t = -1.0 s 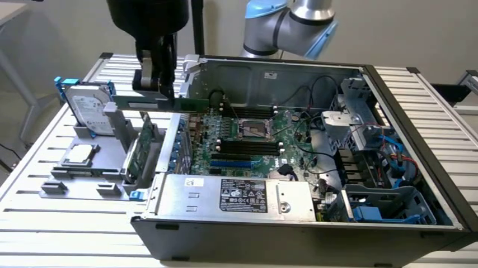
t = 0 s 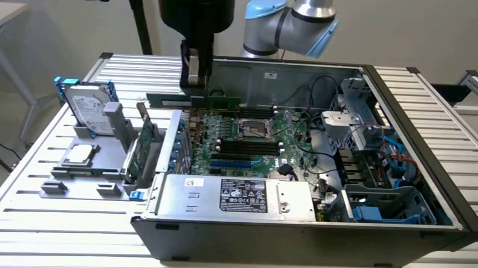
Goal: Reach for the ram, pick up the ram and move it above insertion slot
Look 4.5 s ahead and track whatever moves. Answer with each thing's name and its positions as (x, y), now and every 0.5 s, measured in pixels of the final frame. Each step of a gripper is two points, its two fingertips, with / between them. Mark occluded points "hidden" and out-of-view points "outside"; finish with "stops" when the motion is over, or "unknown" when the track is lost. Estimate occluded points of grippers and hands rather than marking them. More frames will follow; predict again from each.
green RAM stick: (193, 102) (206, 99) (218, 96) (230, 93) (241, 91) (252, 91) (255, 92) (258, 92) (262, 93) (264, 94)
gripper: (208, 103)/(208, 104) (222, 100)/(222, 102) (232, 96)/(232, 98) (242, 93)/(242, 95) (252, 91)/(252, 93) (261, 92)/(261, 93) (267, 93)/(267, 94) (271, 94)/(272, 96) stops

